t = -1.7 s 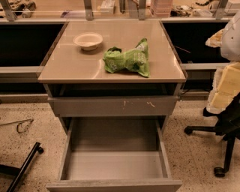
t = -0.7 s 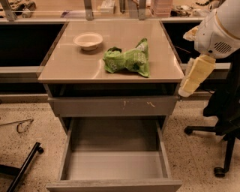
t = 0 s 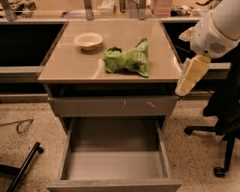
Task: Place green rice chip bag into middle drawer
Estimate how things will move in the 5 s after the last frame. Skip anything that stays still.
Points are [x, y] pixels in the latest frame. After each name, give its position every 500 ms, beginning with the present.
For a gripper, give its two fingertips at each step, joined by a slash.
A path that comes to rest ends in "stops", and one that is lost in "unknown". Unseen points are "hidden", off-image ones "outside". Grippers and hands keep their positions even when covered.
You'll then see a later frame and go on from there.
green rice chip bag: [128, 60] [128, 60] [128, 60] [128, 60] [128, 60] [128, 60] [128, 60] [128, 60] [127, 60] [128, 75] [129, 90]
robot gripper: [180, 93]/[179, 37] [168, 82]/[166, 29] [154, 79]/[150, 30] [140, 79]/[133, 35] [128, 76]/[117, 36] [128, 76]/[119, 41] [128, 76]/[121, 45] [125, 71]/[122, 52] [124, 69]/[122, 55] [125, 82]/[124, 68] [126, 96]/[125, 81]

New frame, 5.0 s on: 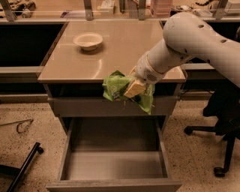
green rice chip bag: [129, 90] [129, 102] [129, 114] [128, 125] [125, 127] [121, 130] [117, 134] [114, 140] [111, 147] [110, 152] [109, 157]
robot gripper: [126, 96]/[125, 81] [127, 108]/[125, 94] [127, 120]/[125, 106] [127, 130]/[124, 116] [124, 132]/[122, 119] [120, 136]/[119, 124] [117, 140]/[116, 127] [113, 146]/[113, 133] [111, 152]/[111, 140] [110, 157]/[110, 145] [109, 162]/[109, 150]

